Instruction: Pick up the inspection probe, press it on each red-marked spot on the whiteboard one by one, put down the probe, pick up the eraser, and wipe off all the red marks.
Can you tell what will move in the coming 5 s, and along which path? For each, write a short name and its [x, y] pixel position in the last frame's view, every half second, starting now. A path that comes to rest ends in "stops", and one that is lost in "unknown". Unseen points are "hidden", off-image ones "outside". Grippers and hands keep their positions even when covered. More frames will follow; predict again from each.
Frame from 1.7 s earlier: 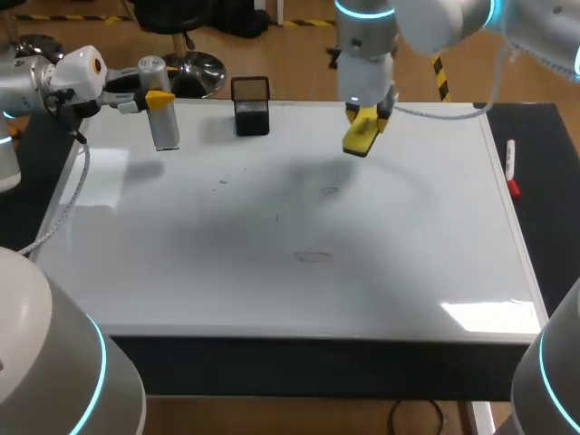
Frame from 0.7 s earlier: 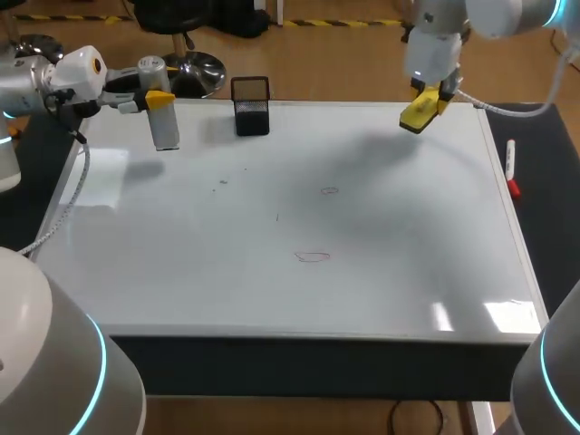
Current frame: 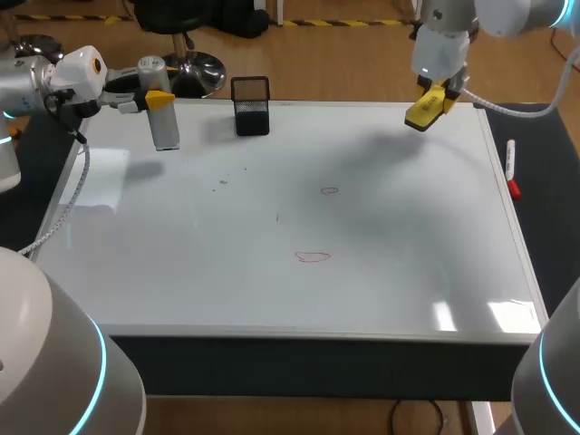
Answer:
grey cylindrical inspection probe: [159, 103] [186, 113] [239, 122] [298, 131] [328, 141] [331, 146] [331, 149] [333, 146] [336, 143] [324, 150] [329, 150]
robot's left gripper: [169, 82] [184, 88] [250, 103] [311, 113] [344, 125] [347, 130] [347, 134] [348, 131] [351, 128] [341, 135] [346, 140]

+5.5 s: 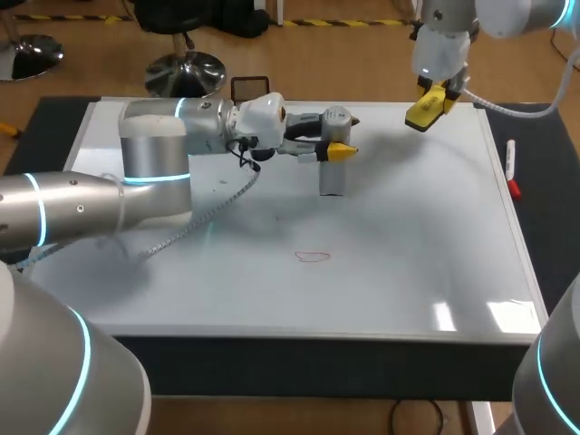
grey cylindrical inspection probe: [334, 150] [341, 153] [340, 150] [338, 151] [338, 151] [337, 145] [318, 131] [272, 118] [215, 110] [182, 109] [172, 109]
robot's left gripper: [351, 133] [356, 132] [355, 130] [353, 132] [352, 134] [352, 126] [336, 111] [286, 97] [223, 88] [185, 88] [181, 89]

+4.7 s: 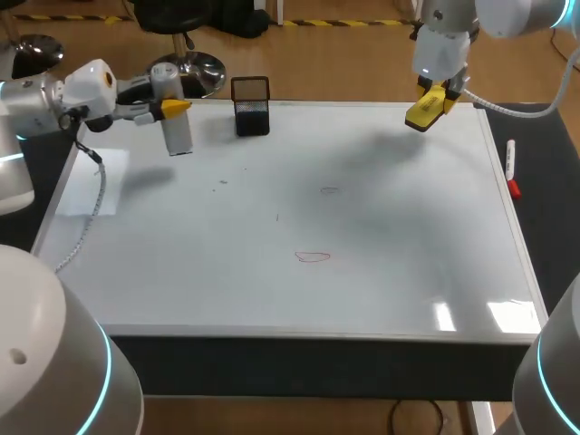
yellow whiteboard eraser: [427, 107] [427, 107] [397, 124] [364, 145] [331, 165] [313, 180] [316, 187] [329, 186] [332, 178] [334, 170] [334, 166]
robot's right gripper: [436, 103] [436, 103] [402, 120] [350, 142] [318, 161] [316, 177] [320, 181] [333, 180] [350, 180] [347, 171] [339, 155]

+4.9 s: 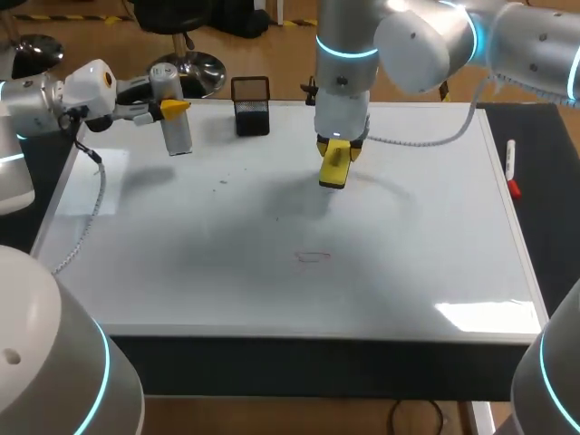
grey cylindrical inspection probe: [171, 109] [171, 109] [171, 109] [171, 109] [171, 109] [171, 109] [171, 109] [171, 109] [171, 109] [175, 112] [200, 132]
yellow whiteboard eraser: [336, 163] [326, 176] [317, 190] [322, 193] [338, 186] [351, 163] [377, 145] [410, 127] [424, 123] stops
robot's left gripper: [181, 89] [181, 89] [181, 89] [181, 89] [181, 89] [181, 89] [181, 89] [181, 89] [181, 89] [181, 89] [209, 113]
robot's right gripper: [340, 154] [320, 172] [314, 186] [322, 189] [344, 185] [354, 156] [380, 140] [418, 120] [432, 118] stops

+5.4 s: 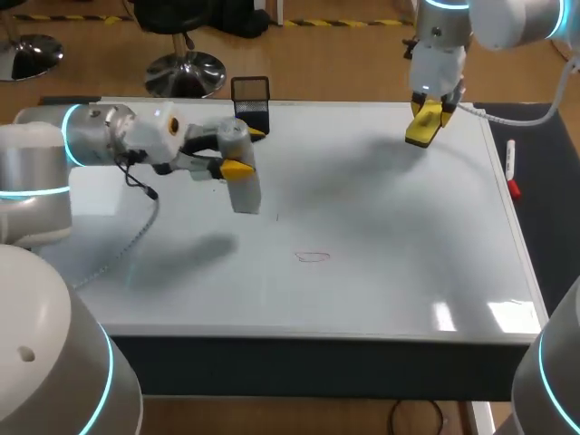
grey cylindrical inspection probe: [240, 166] [285, 197] [299, 205] [313, 213] [317, 217] [313, 209] [284, 191] [239, 166] [195, 141] [176, 137] [174, 137]
robot's left gripper: [251, 148] [301, 180] [333, 199] [337, 202] [334, 203] [331, 200] [311, 169] [256, 138] [203, 119] [184, 117] [184, 117]

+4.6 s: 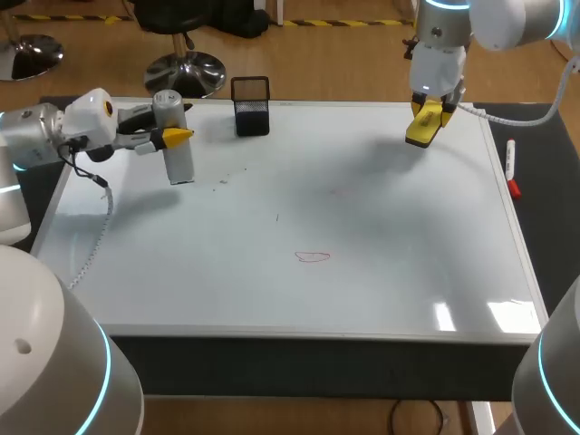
yellow whiteboard eraser: [425, 123] [422, 124] [394, 136] [368, 172] [342, 208] [315, 245] [304, 250] [299, 253] [317, 247] [335, 242] [323, 236]
robot's right gripper: [432, 118] [429, 119] [398, 130] [363, 168] [334, 211] [315, 235] [295, 242] [300, 244] [321, 238] [346, 233] [333, 227]

